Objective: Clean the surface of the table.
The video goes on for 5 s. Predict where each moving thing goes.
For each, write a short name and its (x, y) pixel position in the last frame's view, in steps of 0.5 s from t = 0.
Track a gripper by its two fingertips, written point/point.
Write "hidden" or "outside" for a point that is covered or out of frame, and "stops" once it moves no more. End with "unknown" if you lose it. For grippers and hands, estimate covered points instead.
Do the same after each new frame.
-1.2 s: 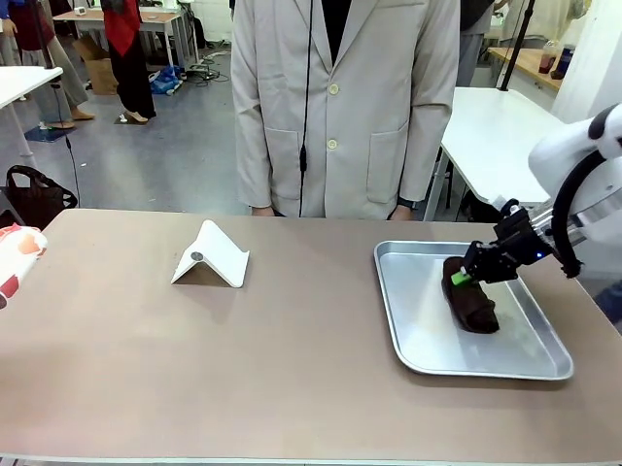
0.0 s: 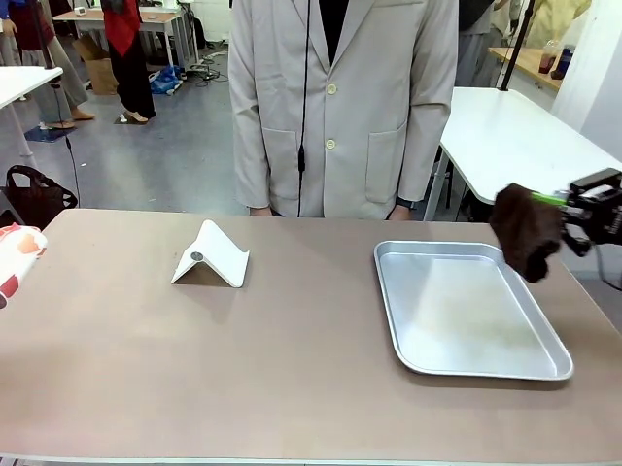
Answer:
brown rolled towel: (526, 230) (590, 274) (588, 275) (586, 277) (585, 277) (548, 259) (467, 241) (402, 262) (359, 275) (352, 278) (344, 282)
pink lint roller with black handle: (2, 260) (2, 260) (2, 260) (2, 260) (2, 260) (20, 231) (78, 197) (158, 220) (208, 232) (216, 228) (224, 224)
robot's left gripper: outside outside outside outside outside outside (44, 144)/(41, 157) (160, 191)/(151, 197) (185, 211)/(176, 216) (192, 212)/(183, 217) (211, 199)/(201, 203)
robot's right gripper: (531, 206)/(533, 199) (602, 247)/(605, 240) (597, 256)/(600, 250) (598, 255)/(601, 248) (598, 255)/(601, 248) (571, 238)/(574, 232) (446, 206)/(446, 200) (369, 242)/(367, 237) (364, 253)/(362, 249) (356, 254)/(353, 250) (342, 260)/(339, 256)

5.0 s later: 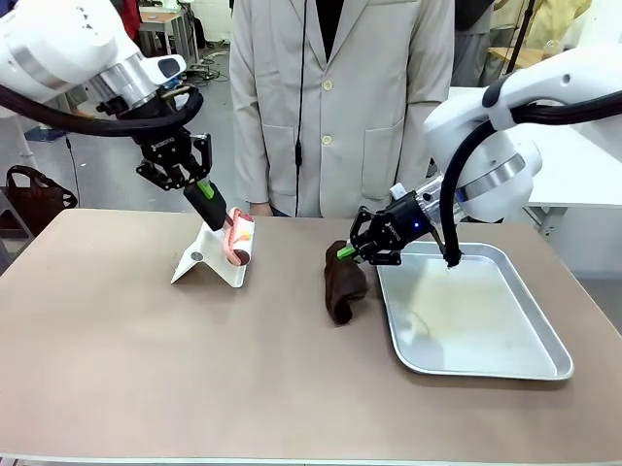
pink lint roller with black handle: (224, 224) (224, 227) (224, 234) (226, 240) (225, 242) (221, 242) stops
robot's left gripper: (211, 199)/(201, 203) (214, 203)/(204, 206) (215, 210)/(205, 213) (216, 217)/(207, 220) (227, 210)/(190, 220) (217, 207)/(184, 217) (196, 204)/(152, 217) (161, 212)/(119, 231) (99, 234)/(84, 261) (43, 213)/(54, 250) (38, 207)/(52, 244)
robot's right gripper: (342, 260)/(339, 256) (343, 268)/(340, 264) (341, 267)/(338, 263) (340, 269)/(337, 265) (350, 277)/(329, 250) (351, 278)/(327, 248) (363, 281)/(330, 254) (383, 265)/(341, 245) (414, 270)/(383, 237) (504, 288)/(507, 249) (517, 279)/(531, 240)

